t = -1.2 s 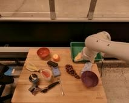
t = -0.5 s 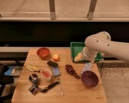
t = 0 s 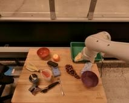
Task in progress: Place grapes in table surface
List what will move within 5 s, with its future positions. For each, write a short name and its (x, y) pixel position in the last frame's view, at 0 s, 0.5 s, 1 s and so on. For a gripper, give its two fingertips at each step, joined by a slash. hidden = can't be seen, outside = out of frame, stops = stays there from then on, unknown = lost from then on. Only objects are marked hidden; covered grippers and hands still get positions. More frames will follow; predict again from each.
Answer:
bunch of dark red grapes: (72, 71) (72, 71) (72, 71) (72, 71) (72, 71) (72, 72) (72, 74) (70, 68) (69, 62) (69, 60) (69, 66)
robot's right gripper: (77, 60)/(93, 61) (77, 60)/(93, 61) (77, 59)/(93, 61) (68, 60)/(81, 61) (64, 67)/(77, 67) (64, 72)/(74, 71) (70, 71)/(73, 71) (71, 66)/(72, 66) (70, 59)/(71, 59) (70, 56)/(71, 56) (70, 63)/(70, 63)

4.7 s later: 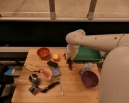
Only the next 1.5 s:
bunch of dark red grapes: (69, 61) (69, 69) (69, 72) (70, 72)
robot's right gripper: (70, 58)/(71, 58) (69, 65)/(70, 65) (66, 68)/(74, 68) (65, 67)/(77, 67)

